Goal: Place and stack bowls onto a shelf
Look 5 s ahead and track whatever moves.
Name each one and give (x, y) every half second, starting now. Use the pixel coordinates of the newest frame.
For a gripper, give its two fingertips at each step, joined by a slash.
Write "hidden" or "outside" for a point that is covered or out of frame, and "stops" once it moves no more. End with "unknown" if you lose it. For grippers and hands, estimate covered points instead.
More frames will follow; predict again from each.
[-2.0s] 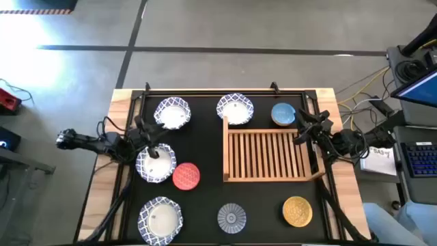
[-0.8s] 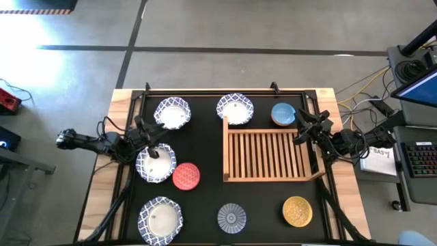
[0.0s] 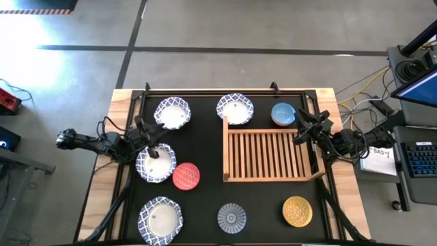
right gripper: (294, 113)/(300, 109) (294, 113)/(300, 109) (294, 113)/(300, 109) (294, 113)/(300, 109) (294, 113)/(300, 109) (295, 113)/(300, 109) (295, 113)/(300, 109) (296, 113)/(300, 109) (299, 109)/(303, 104) (303, 104)/(307, 99) (305, 101)/(308, 96)

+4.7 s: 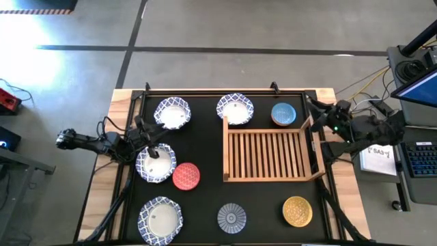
blue bowl: (283, 114) (283, 114) (283, 114) (283, 114) (283, 114) (283, 114) (283, 114) (283, 114) (284, 115) (286, 114) (285, 123)
right gripper: (305, 102)/(308, 96) (305, 101)/(308, 95) (303, 101)/(305, 96) (297, 106)/(299, 98) (290, 109)/(292, 99) (283, 111)/(284, 100) (279, 113)/(279, 100) (280, 113)/(279, 101) (281, 110)/(280, 104) (283, 107)/(282, 103) (280, 117)/(279, 114)

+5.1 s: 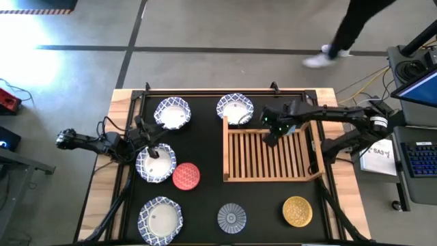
blue bowl: (285, 125) (287, 139) (290, 150) stops
yellow bowl: (297, 212) (297, 212) (297, 212) (297, 212) (297, 212) (297, 212) (298, 212) (298, 212) (299, 209) (300, 206) (289, 189)
right gripper: (279, 120)/(278, 116) (281, 134)/(279, 130) (282, 145)/(280, 141) (284, 147)/(279, 141) (285, 149)/(278, 141) (287, 163)/(279, 155) (289, 185)/(280, 178) (292, 207)/(281, 201) (291, 204)/(284, 199) (291, 201)/(287, 198) (282, 184)/(278, 181)

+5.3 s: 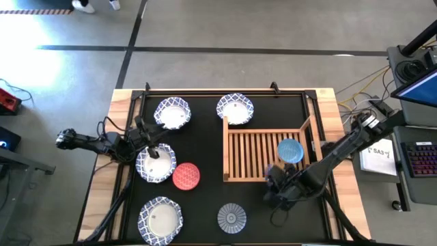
yellow bowl: (281, 178) (290, 152) stops
right gripper: (274, 172)/(271, 169) (283, 147)/(280, 144) (284, 146)/(281, 143) (284, 145)/(281, 142) (284, 145)/(281, 142) (284, 144)/(281, 141) (284, 143)/(281, 141) (286, 145)/(279, 142) (287, 145)/(275, 144) (286, 146)/(273, 143) (284, 148)/(271, 142)

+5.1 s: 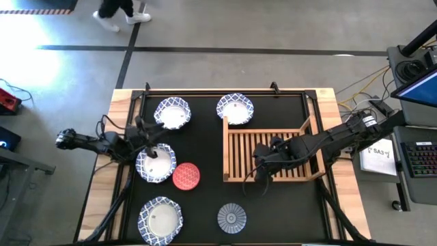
red bowl: (186, 176) (186, 176) (186, 176) (186, 176) (186, 176) (186, 175) (191, 181) (202, 197) (213, 214) (221, 218) (227, 213)
left gripper: (165, 124)/(168, 130) (174, 138)/(175, 144) (180, 151)/(178, 158) (182, 165)/(177, 173) (184, 178)/(175, 189) (181, 179)/(176, 186) (183, 185)/(181, 189) (193, 197)/(190, 201) (202, 209)/(199, 213) (210, 211)/(207, 215) (216, 207)/(213, 210)
right gripper: (284, 148)/(271, 142) (284, 148)/(271, 142) (284, 148)/(271, 142) (284, 148)/(271, 142) (284, 148)/(271, 142) (284, 148)/(271, 142) (279, 157)/(268, 150) (268, 180)/(260, 170) (256, 202)/(252, 191) (250, 211)/(247, 199) (249, 210)/(246, 199)

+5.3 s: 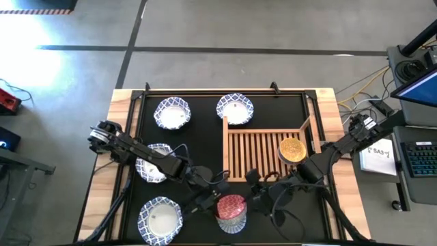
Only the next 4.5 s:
red bowl: (231, 210) (230, 212) (229, 214) (231, 214) (231, 206) (236, 198) (250, 186) (263, 173) (279, 155) (289, 146)
left gripper: (219, 204)/(216, 208) (219, 206)/(216, 209) (218, 207)/(215, 210) (220, 206)/(216, 210) (229, 211)/(215, 208) (238, 204)/(226, 213) (239, 194)/(227, 205) (241, 184)/(227, 198) (242, 180)/(227, 195) (243, 177)/(229, 193)
right gripper: (248, 210)/(244, 199) (241, 211)/(235, 196) (236, 210)/(230, 195) (234, 203)/(231, 198) (234, 197)/(232, 194) (238, 189)/(236, 186) (250, 178)/(248, 174) (262, 166)/(260, 163) (278, 151)/(276, 148) (288, 143)/(285, 141)

